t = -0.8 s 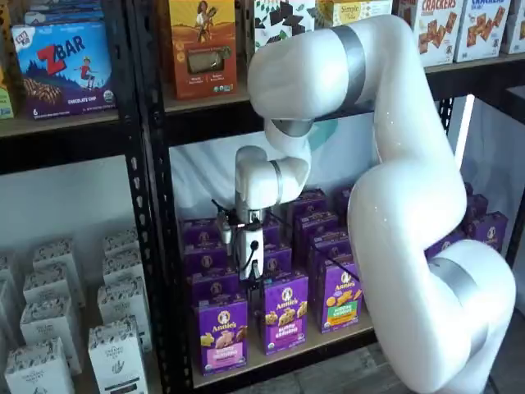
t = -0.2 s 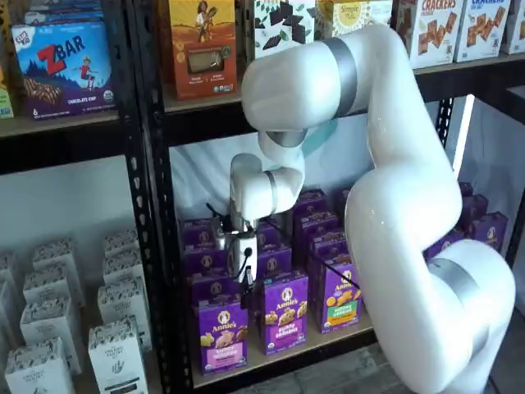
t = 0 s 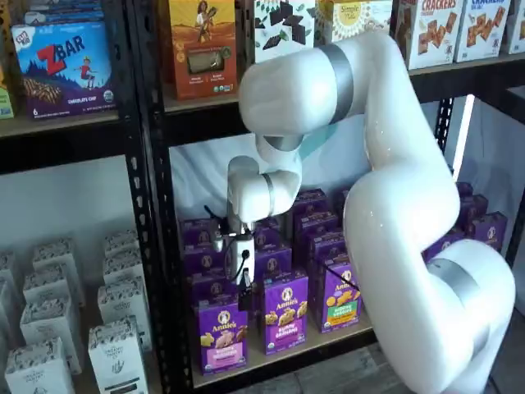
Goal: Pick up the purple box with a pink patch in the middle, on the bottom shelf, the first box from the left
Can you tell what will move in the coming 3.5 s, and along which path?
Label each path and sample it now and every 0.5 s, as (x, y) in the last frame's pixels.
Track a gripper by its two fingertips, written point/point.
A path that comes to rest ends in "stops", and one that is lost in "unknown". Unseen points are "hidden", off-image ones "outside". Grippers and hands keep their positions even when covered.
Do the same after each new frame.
robot gripper: (244, 310)/(240, 297) (240, 316)/(235, 300) (238, 323)/(232, 307) (237, 327)/(232, 312) (237, 329)/(232, 315) stops

